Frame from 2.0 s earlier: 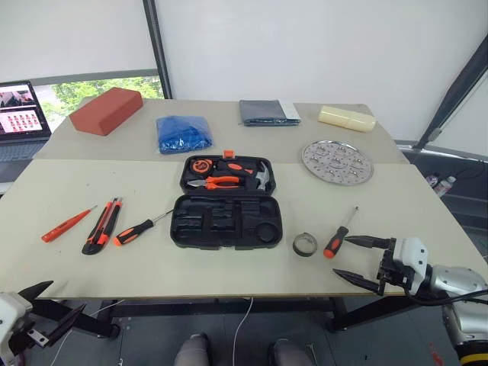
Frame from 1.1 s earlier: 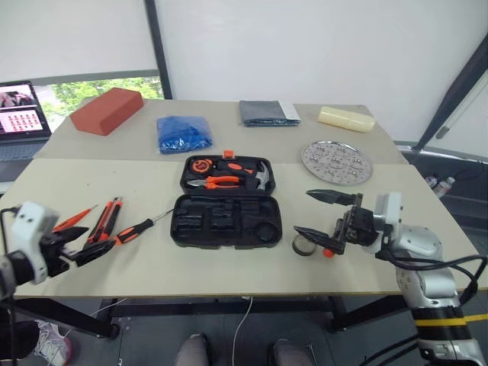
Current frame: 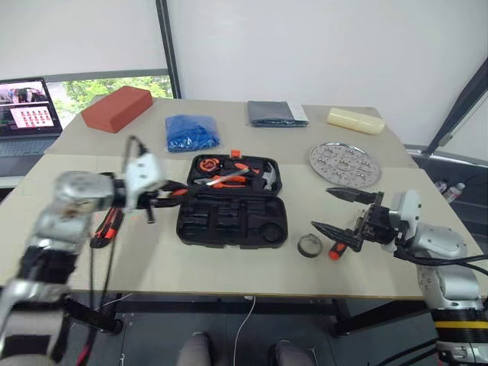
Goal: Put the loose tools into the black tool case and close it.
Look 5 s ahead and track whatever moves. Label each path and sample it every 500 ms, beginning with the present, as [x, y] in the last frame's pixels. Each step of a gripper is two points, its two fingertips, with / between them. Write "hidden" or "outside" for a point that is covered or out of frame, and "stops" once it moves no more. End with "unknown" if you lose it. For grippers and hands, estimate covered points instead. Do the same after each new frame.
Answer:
black and orange screwdriver: [204, 185] [221, 199] [225, 202] [225, 202] [226, 204] [225, 204] [220, 205] stops
black and orange screwdriver: [345, 236] [343, 234] [344, 235] [343, 234] [345, 234] [344, 235] [340, 233] [345, 231] [320, 209] [235, 203] [236, 206]
orange voltage tester pen: [77, 219] [74, 220] [75, 220] [74, 220] [77, 220] [77, 221] [67, 226] [72, 224] [70, 225] stops
orange and black utility knife: [111, 221] [108, 222] hidden [108, 223] [110, 223] [111, 224] [103, 228] stops
left gripper: [188, 187]/[188, 198] [203, 196]/[203, 204] [213, 198]/[213, 204] [224, 199]/[223, 203] [212, 207]/[214, 216] [161, 236]/[173, 269] [182, 240]/[191, 278] [195, 237]/[205, 279] [190, 233]/[205, 270] [159, 224]/[185, 246] [157, 225]/[183, 247]
right gripper: [326, 190]/[311, 222] [332, 195]/[316, 228] [333, 197]/[316, 229] [335, 200]/[318, 230] [353, 218]/[331, 240] [404, 261]/[373, 266] [363, 230]/[334, 230] [342, 235]/[332, 238] [333, 217]/[326, 223] [259, 199]/[257, 210] [250, 200]/[248, 209]

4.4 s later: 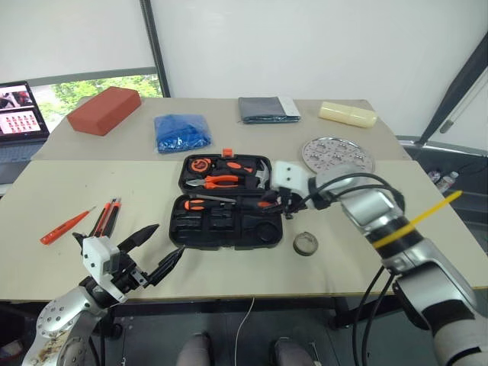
black and orange screwdriver: [235, 202] [236, 205] [237, 208] [236, 210] [234, 211] [234, 211] [235, 211] [237, 212] [240, 211] stops
orange voltage tester pen: [66, 226] [67, 226] [67, 225] [66, 226] [64, 227] [63, 227] [64, 226] [67, 224] [72, 219] [168, 217] [197, 217]
left gripper: [159, 224]/[185, 246] [157, 225]/[184, 247] [155, 225]/[182, 247] [152, 230]/[180, 252] [138, 237]/[167, 256] [32, 295]/[73, 295] [10, 253]/[50, 249] [51, 228]/[67, 228] [68, 222]/[76, 225] [158, 214]/[161, 224] [184, 213]/[185, 223]
right gripper: [261, 198]/[258, 210] [252, 200]/[250, 209] [243, 202]/[241, 208] [235, 202]/[233, 207] [232, 205]/[231, 210] [272, 198]/[266, 226] [284, 194]/[275, 230] [284, 186]/[273, 224] [285, 187]/[275, 228] [304, 200]/[296, 237] [312, 203]/[303, 239]

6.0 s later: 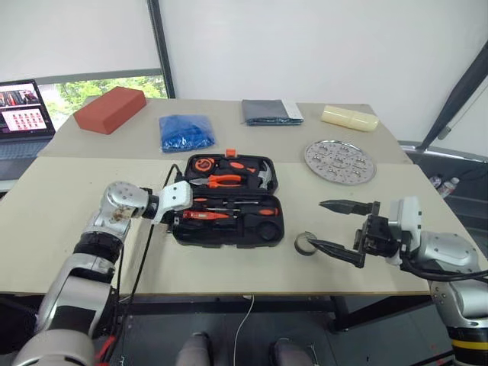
orange and black utility knife: hidden hidden [111, 222] [109, 223] [105, 225] [102, 227] [154, 218] [213, 222] [217, 230] [222, 231] [225, 233]
left gripper: [195, 212]/[195, 221] [210, 211]/[208, 215] [212, 212]/[211, 215] [184, 215]/[184, 218] [148, 220]/[151, 222] [111, 224]/[117, 226] [157, 215]/[161, 226] [209, 216]/[211, 233] [209, 225]/[209, 238] [216, 225]/[216, 237] [226, 224]/[226, 231]
right gripper: [319, 204]/[307, 239] [320, 206]/[308, 241] [320, 208]/[307, 243] [315, 207]/[303, 243] [309, 205]/[299, 242] [303, 202]/[294, 241] [312, 204]/[304, 244] [322, 211]/[314, 251] [329, 222]/[320, 260] [329, 220]/[319, 258] [329, 217]/[318, 253]

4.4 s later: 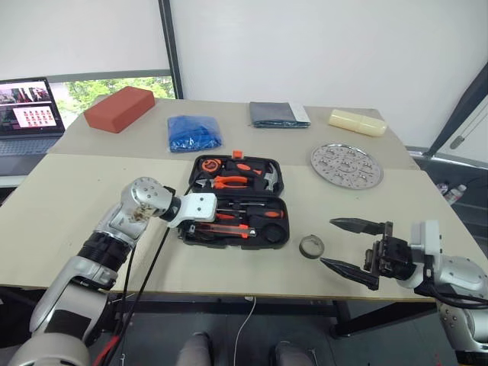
roll of dark tape: [311, 247] [312, 247] [311, 247] [309, 247] [305, 245] [309, 247] [310, 247] [283, 235] [269, 231] [270, 232] [269, 235]
left gripper: [213, 225]/[214, 238] [224, 224]/[224, 232] [230, 224]/[230, 228] [223, 230]/[223, 238] [198, 237]/[205, 266] [192, 242]/[200, 280] [194, 240]/[205, 278] [194, 235]/[207, 272] [192, 233]/[206, 269] [173, 209]/[183, 229] [165, 189]/[171, 193]
right gripper: [329, 221]/[319, 259] [329, 218]/[318, 254] [330, 223]/[318, 257] [334, 230]/[322, 264] [354, 239]/[341, 272] [332, 243]/[323, 274] [308, 246]/[305, 262] [281, 238]/[278, 246] [267, 232]/[264, 241] [281, 212]/[278, 220] [285, 194]/[282, 200]

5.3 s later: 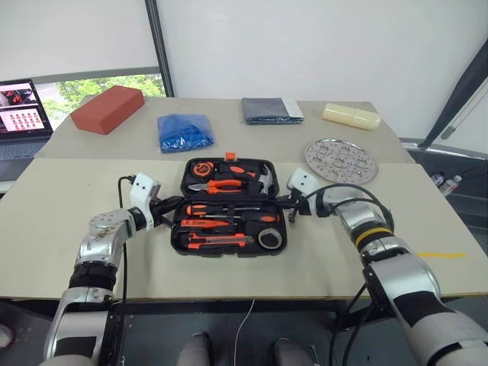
black tool case: [229, 207] [232, 221] [233, 222] [233, 215] [233, 207] [236, 241] [240, 248] [233, 240] [222, 226] [220, 228] [218, 228]
black and orange screwdriver: [223, 210] [225, 222] [226, 224] [226, 222] [226, 219] hidden hidden hidden hidden hidden hidden
black and orange screwdriver: [242, 218] [246, 230] [247, 232] [247, 229] [248, 226] hidden hidden hidden hidden hidden hidden
orange voltage tester pen: [208, 223] [211, 238] [212, 241] [213, 239] [213, 237] hidden hidden hidden hidden hidden hidden
orange and black utility knife: [220, 241] [223, 257] [225, 259] [226, 257] [227, 255] [225, 267] hidden hidden hidden hidden hidden
roll of dark tape: [270, 239] [276, 253] [279, 254] [279, 251] [280, 247] [281, 258] hidden hidden hidden hidden hidden
left gripper: [183, 197]/[185, 200] [182, 200]/[185, 204] [185, 190]/[188, 194] [180, 189]/[184, 193] [176, 188]/[179, 192] [156, 224]/[171, 238] [159, 212]/[171, 222] [183, 204]/[185, 206] [183, 200]/[184, 203] [228, 215]/[228, 218] [226, 219]/[226, 222]
right gripper: [275, 198]/[274, 203] [278, 202]/[274, 207] [273, 196]/[272, 202] [277, 189]/[276, 194] [281, 182]/[281, 187] [300, 215]/[296, 234] [310, 249]/[306, 258] [280, 262]/[278, 266] [265, 237]/[264, 240] [254, 260]/[254, 263] [243, 248]/[242, 251]

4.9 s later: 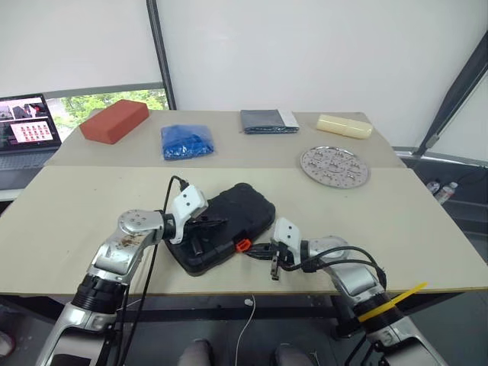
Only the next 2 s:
black tool case: [219, 229] [216, 227] [215, 227] [212, 227] [207, 228]
left gripper: [227, 220]/[227, 223] [224, 218]/[224, 222] [224, 219]/[224, 222] [222, 219]/[222, 222] [160, 224]/[175, 241]
right gripper: [244, 249]/[243, 252] [243, 247]/[242, 250] [248, 250]/[247, 253] [238, 247]/[237, 250] [276, 231]/[271, 251]

